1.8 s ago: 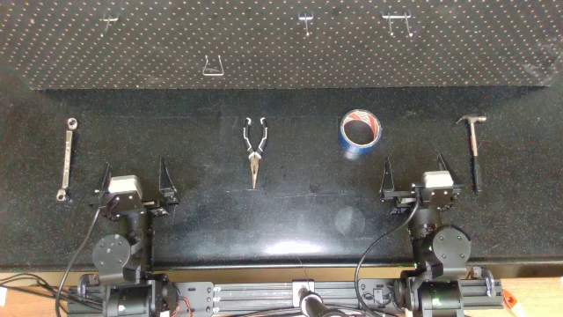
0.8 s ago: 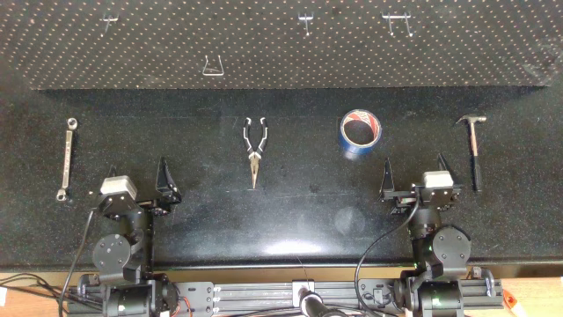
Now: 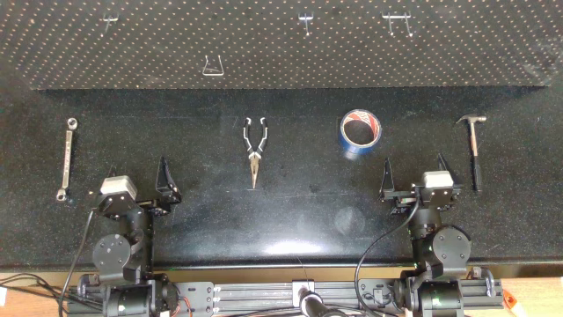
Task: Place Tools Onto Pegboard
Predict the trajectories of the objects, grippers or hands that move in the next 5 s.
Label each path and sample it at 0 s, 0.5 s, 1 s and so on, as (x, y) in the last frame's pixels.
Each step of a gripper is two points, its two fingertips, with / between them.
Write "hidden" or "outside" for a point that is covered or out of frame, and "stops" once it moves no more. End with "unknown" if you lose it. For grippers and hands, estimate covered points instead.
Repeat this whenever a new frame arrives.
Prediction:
robot's left gripper: (114, 167)/(160, 160) (115, 167)/(160, 160) (120, 153)/(167, 151) (34, 169)/(91, 156) (15, 222)/(74, 214) outside/(43, 216) outside/(37, 188) (27, 166)/(72, 166) (36, 173)/(78, 171) (38, 172)/(79, 170) (47, 165)/(87, 166)

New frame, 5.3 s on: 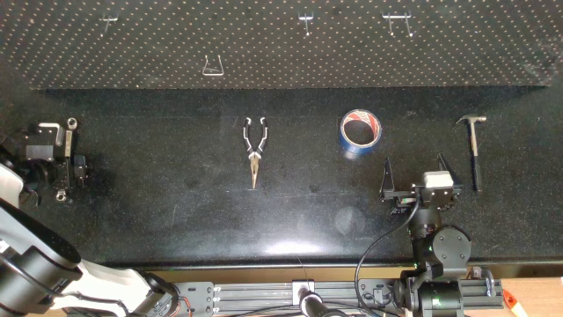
robot's left gripper: (49, 166)/(89, 167) (48, 166)/(88, 165) (61, 166)/(73, 166) (64, 166)/(71, 166) stops

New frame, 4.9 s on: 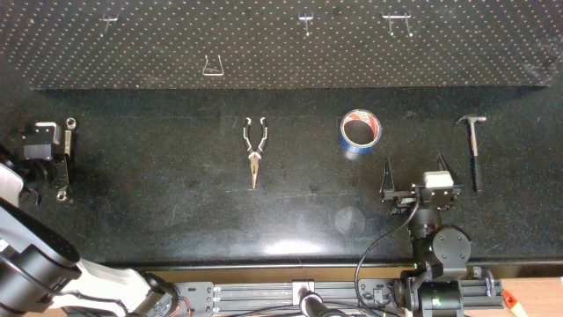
silver ring wrench: (67, 159) (35, 145) (33, 107) (50, 92) (74, 84) (103, 74) (99, 83) (100, 82) stops
robot's left gripper: (66, 166)/(68, 166) (40, 154)/(42, 154) (38, 115)/(40, 115) (60, 112)/(62, 112) (72, 95)/(74, 95) (107, 92)/(109, 92) (102, 96)/(103, 96) (100, 92)/(102, 92) stops

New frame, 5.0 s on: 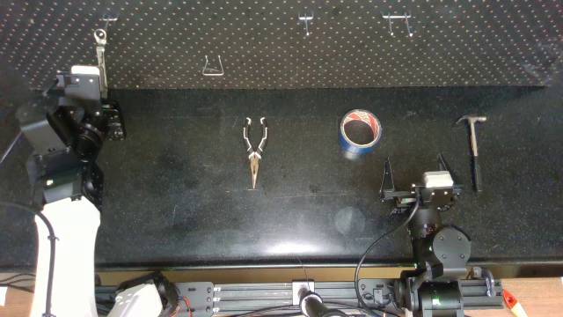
silver ring wrench: (104, 80) (110, 72) (124, 50) stops
robot's left gripper: (105, 91)/(106, 91) (95, 87)/(121, 88) (80, 89)/(131, 92) (85, 88)/(139, 95) (146, 137)/(186, 120) (198, 166)/(238, 147) (227, 134)/(269, 131) (240, 130)/(280, 131) (233, 137)/(273, 134) stops

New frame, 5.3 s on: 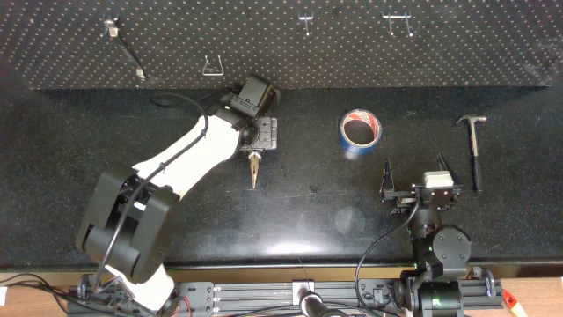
black and white needle-nose pliers: (255, 150) (255, 150) (255, 149) (257, 149) (257, 149) (254, 146) (248, 137) (225, 112) hidden hidden hidden
robot's left gripper: (238, 135)/(268, 135) (241, 135)/(265, 136) (241, 135)/(264, 134) (242, 135)/(264, 132) (242, 135)/(264, 132) (241, 134)/(263, 132) (233, 119)/(256, 117) (208, 95)/(234, 94) (166, 28)/(196, 28) (180, 13)/(209, 13) (185, 10)/(213, 10)

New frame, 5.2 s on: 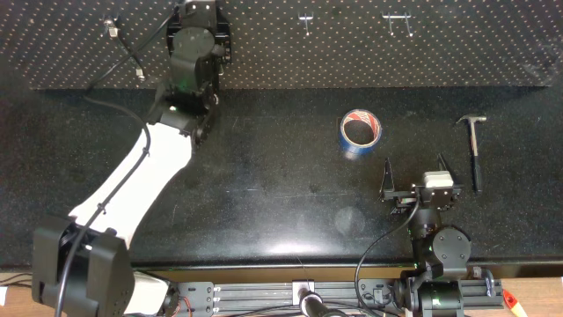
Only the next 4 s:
robot's left gripper: (185, 11)/(213, 11) (193, 38)/(219, 38) (189, 43)/(224, 43) (169, 32)/(220, 30) (95, 69)/(155, 64) (76, 122)/(134, 116) (89, 148)/(143, 144) (114, 158)/(163, 155) (118, 166)/(165, 161)

